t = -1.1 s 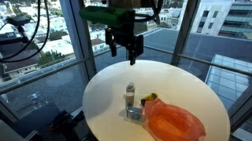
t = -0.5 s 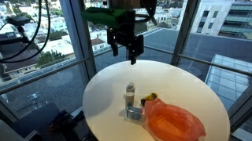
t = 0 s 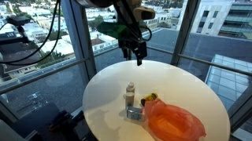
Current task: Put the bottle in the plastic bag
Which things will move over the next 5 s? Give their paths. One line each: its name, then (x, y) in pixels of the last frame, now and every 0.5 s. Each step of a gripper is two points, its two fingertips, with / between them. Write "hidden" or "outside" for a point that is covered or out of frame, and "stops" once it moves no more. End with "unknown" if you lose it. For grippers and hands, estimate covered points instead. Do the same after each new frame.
white-capped bottle: (130, 90) (130, 90) (130, 90) (130, 90) (130, 90) (133, 89) (135, 88) (140, 86) (154, 80) (167, 84) (178, 96)
gripper: (139, 65)/(126, 58) (144, 74)/(133, 67) (144, 85)/(133, 79) (139, 87)/(129, 81) (138, 86)/(127, 81) (137, 88)/(127, 82) (135, 88)/(130, 85) (142, 83)/(137, 81) (157, 75)/(152, 72) (172, 79)/(166, 75) (182, 93)/(175, 88)

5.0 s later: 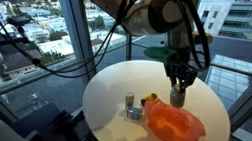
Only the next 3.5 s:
white-capped bottle: (178, 96) (170, 104) (162, 111) (159, 117) (161, 118) stops
gripper: (182, 93)/(175, 88) (175, 106)/(168, 100) (165, 113)/(158, 107) (162, 115)/(156, 110) (167, 114)/(153, 103) (164, 94)/(150, 86) (144, 77)/(131, 71) (129, 65)/(116, 59)

